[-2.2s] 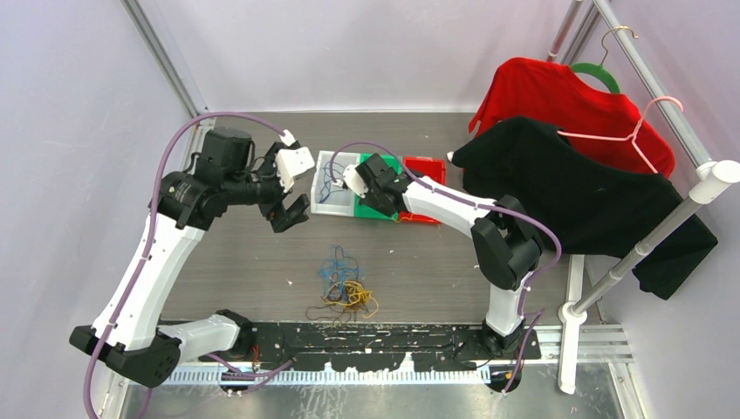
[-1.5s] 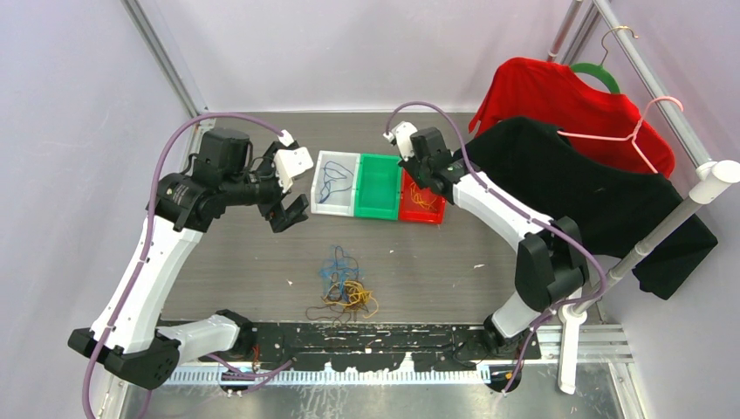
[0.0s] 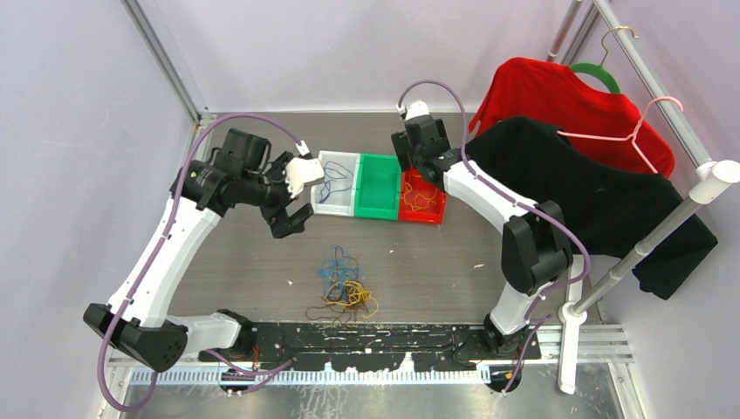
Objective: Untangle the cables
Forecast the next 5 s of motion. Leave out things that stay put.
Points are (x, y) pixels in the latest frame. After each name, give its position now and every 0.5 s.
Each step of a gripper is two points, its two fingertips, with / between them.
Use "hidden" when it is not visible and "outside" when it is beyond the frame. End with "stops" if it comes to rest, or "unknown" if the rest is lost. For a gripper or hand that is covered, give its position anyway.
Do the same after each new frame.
yellow cable: (354, 297) (354, 297) (354, 297) (354, 285) (348, 262) (339, 257) (339, 257) (339, 257) (340, 257) (344, 234) (345, 222)
blue cable: (339, 273) (339, 273) (339, 274) (335, 271) (321, 259) (308, 256) (308, 259) (308, 259) (308, 259) (305, 262) (291, 268)
brown cable: (336, 301) (336, 301) (336, 301) (339, 297) (342, 286) (340, 275) (340, 275) (340, 275) (340, 275) (340, 274) (335, 269)
robot's left gripper: (292, 193)/(304, 228) (298, 203)/(308, 237) (330, 239)/(336, 264) (346, 254)/(349, 266) (303, 225)/(304, 226) (306, 238)/(306, 238) (305, 239)/(306, 240) (305, 240)/(305, 240) (304, 239)/(305, 240) (292, 244)/(292, 245) (269, 253)/(269, 254)
robot's right gripper: (411, 157)/(438, 148) (407, 174)/(424, 171) (401, 210)/(428, 210) (402, 223)/(417, 223) (389, 234)/(400, 233) (350, 232)/(369, 229) (346, 244)/(359, 240) (354, 245)/(364, 240) (359, 251)/(360, 251) (379, 195)/(379, 195) (408, 178)/(408, 178)

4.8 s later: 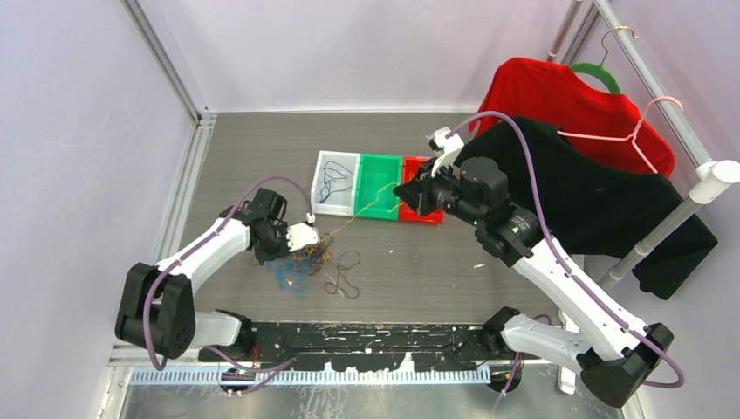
yellow cable: (340, 231) (356, 204) (381, 191) (386, 195) (380, 197) (371, 197) (367, 195) (367, 200) (351, 192) (318, 178) (303, 156)
blue cable: (291, 271) (289, 264) (290, 260) (314, 247) (324, 242) (324, 242) (324, 242) (327, 243) (337, 249) (333, 262) (341, 236)
brown cable: (335, 270) (334, 267) (334, 265) (346, 259) (351, 256) (351, 256) (351, 256) (351, 256) (353, 258) (341, 259) (345, 228)
robot's left gripper: (273, 257)/(273, 258) (267, 249)/(267, 250) (267, 247)/(267, 247) (265, 235)/(269, 259) (279, 187)/(290, 223) (349, 192)/(356, 228) (370, 194)/(372, 197) (379, 191)/(380, 191) (352, 180)/(352, 181) (343, 177)/(343, 177) (336, 168)/(336, 169)
robot's right gripper: (396, 188)/(396, 188) (440, 147)/(440, 147) (488, 123)/(488, 123) (476, 104)/(476, 104) (407, 123)/(407, 123) (389, 113)/(389, 113) (386, 102)/(386, 102) (385, 100)/(385, 100) (385, 149)/(400, 136) (340, 242)/(347, 215) (319, 227)/(325, 218)

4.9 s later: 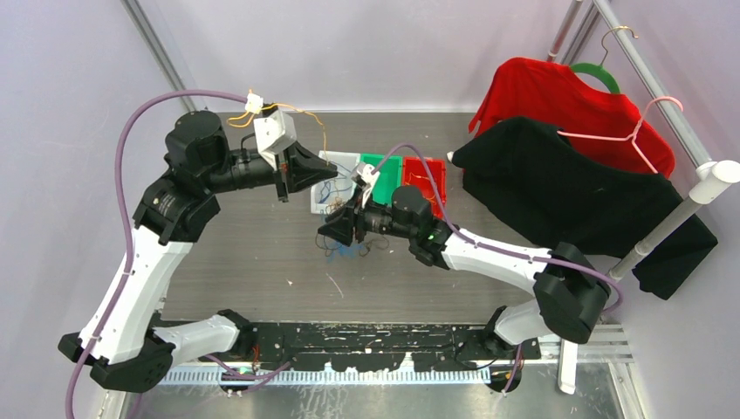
yellow cable: (305, 157) (291, 147) (298, 185) (298, 190) (298, 184) (294, 179) (297, 173) (275, 170) (269, 170) (282, 171) (272, 191)
blue cable: (342, 242) (337, 203) (331, 270) (338, 268) (338, 265) (332, 258) (343, 246) (347, 235) (345, 223) (350, 212) (332, 235)
brown cable: (346, 234) (338, 194) (326, 247) (323, 249) (326, 247) (326, 239) (339, 231) (341, 225) (336, 216) (349, 209) (326, 224)
robot's left gripper: (337, 169)/(338, 170) (324, 158)/(325, 159) (323, 164)/(323, 165) (323, 166)/(323, 167) (323, 166)/(323, 167) (324, 167)/(325, 168) (317, 171)/(318, 173) (275, 145)/(275, 146) (232, 115)/(233, 116) (226, 132)/(227, 132) (163, 148)/(163, 149)
robot's right gripper: (319, 230)/(325, 220) (330, 232)/(343, 220) (335, 225)/(348, 216) (336, 240)/(346, 229) (352, 230)/(368, 213) (332, 233)/(337, 227) (349, 218)/(349, 218) (387, 222)/(387, 222) (426, 226)/(426, 226) (505, 197)/(505, 197) (541, 205)/(541, 205)

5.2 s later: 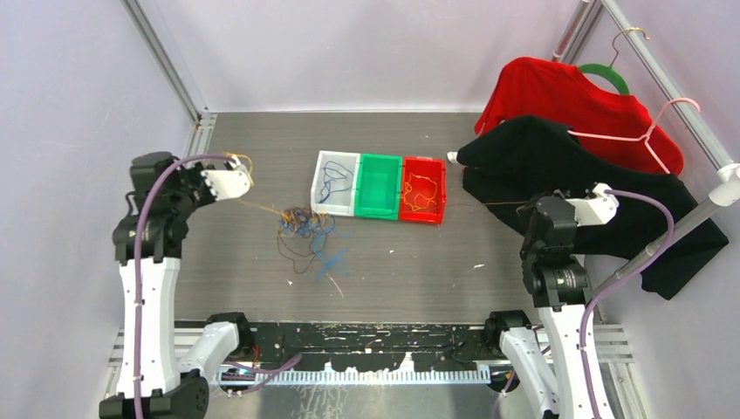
yellow cable: (267, 200) (296, 229) (336, 245) (343, 249) (340, 250) (336, 252) (335, 253) (335, 254) (334, 255) (326, 253) (330, 244)
blue cable: (323, 247) (339, 256) (344, 258) (344, 258) (342, 258) (341, 258) (339, 259) (336, 260) stops
brown cable: (314, 231) (331, 238) (329, 241) (326, 243) (324, 244) (323, 245) (322, 245) (321, 245) (320, 246) (319, 245) (316, 235)
robot's left gripper: (189, 176)/(189, 177) (222, 220)/(229, 255) (277, 206)/(282, 242) (320, 228)/(318, 247) (325, 228)/(322, 242) (321, 233)/(321, 234) (320, 238)/(320, 238) (319, 233)/(319, 233) (321, 233)/(321, 234) (326, 229)/(326, 230) (322, 212)/(322, 213)
robot's right gripper: (537, 196)/(537, 196) (479, 161)/(479, 161) (458, 180)/(458, 180) (450, 225)/(455, 227) (429, 223)/(449, 230) (354, 252)/(375, 251) (323, 239)/(341, 238) (329, 247)/(343, 246) (330, 249)/(344, 245) (318, 245)/(327, 242) (338, 243)/(338, 243)

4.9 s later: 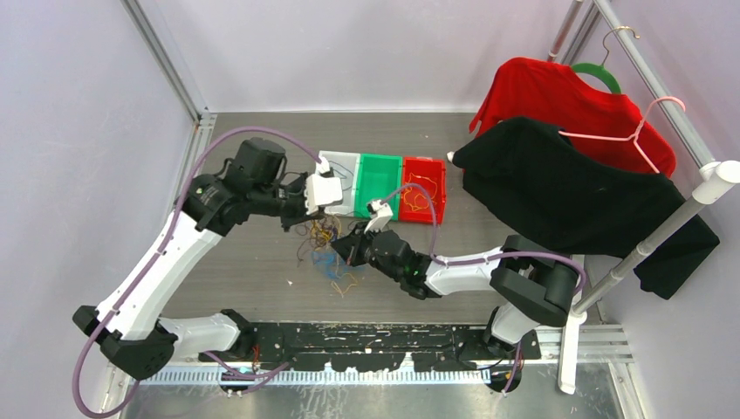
yellow cable: (328, 243) (340, 238) (360, 232) (392, 250) (399, 247) (402, 259) (357, 271) (339, 274) stops
blue cable: (331, 262) (339, 245) (355, 233) (384, 254) (387, 248) (387, 259) (354, 272) (331, 274) stops
brown cable: (314, 237) (318, 219) (313, 206) (305, 206) (280, 178) (261, 179) (262, 204) (259, 212) (261, 213) (264, 214) (277, 219)
robot's left gripper: (324, 215)/(324, 215) (293, 188)/(293, 189) (209, 116)/(209, 117) (164, 92)/(165, 93) outside outside (185, 85)/(186, 86) (219, 111)/(220, 112) (224, 117)/(225, 118) (225, 119)/(226, 120) (231, 124)/(232, 125)
robot's right gripper: (334, 242)/(334, 242) (369, 242)/(369, 242) (412, 255)/(412, 255) (436, 267)/(436, 267) (435, 272)/(435, 272) (439, 277)/(440, 277) (359, 248)/(385, 240) (318, 236)/(340, 212) (268, 211)/(287, 184) (248, 202)/(263, 179) (247, 188)/(251, 184)

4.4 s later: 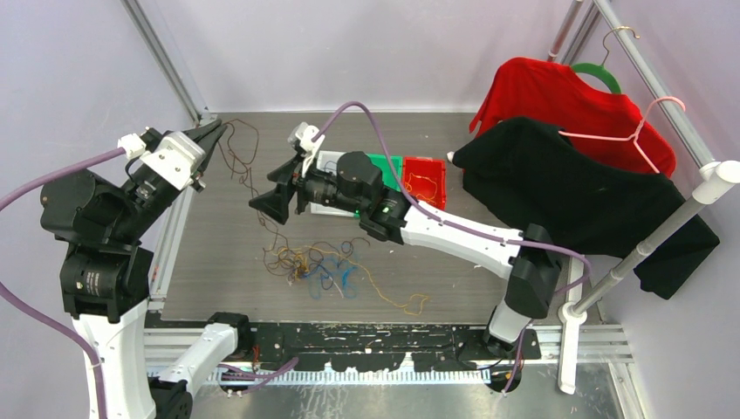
yellow cable: (339, 274) (339, 274) (339, 274) (339, 273) (342, 270) (344, 269) (347, 266) (350, 256) (351, 261) (355, 258) (343, 275)
blue cable: (331, 274) (331, 274) (331, 274) (331, 274) (336, 272) (343, 269) (344, 264) (339, 249) (330, 263) (335, 250) (330, 275)
brown cable: (262, 213) (275, 218) (287, 223) (305, 227) (314, 215) (318, 204) (313, 210) (300, 233) (301, 231) (290, 216) (259, 209)
robot's left gripper: (225, 119)/(226, 119) (230, 123)/(231, 124) (233, 133)/(236, 135) (225, 140)/(258, 174) (272, 178)/(293, 210) (316, 195)/(325, 222) (323, 187)/(323, 187) (303, 161)/(304, 162) (305, 160)/(306, 161) (296, 148)/(296, 149) (254, 89)/(255, 90)
robot's right gripper: (250, 202)/(266, 177) (245, 191)/(252, 181) (279, 189)/(279, 189) (324, 159)/(324, 159) (313, 119)/(313, 119) (307, 102)/(307, 102) (310, 121)/(313, 115) (329, 194)/(346, 172) (297, 220)/(310, 201) (294, 213)/(305, 205) (299, 250)/(314, 240)

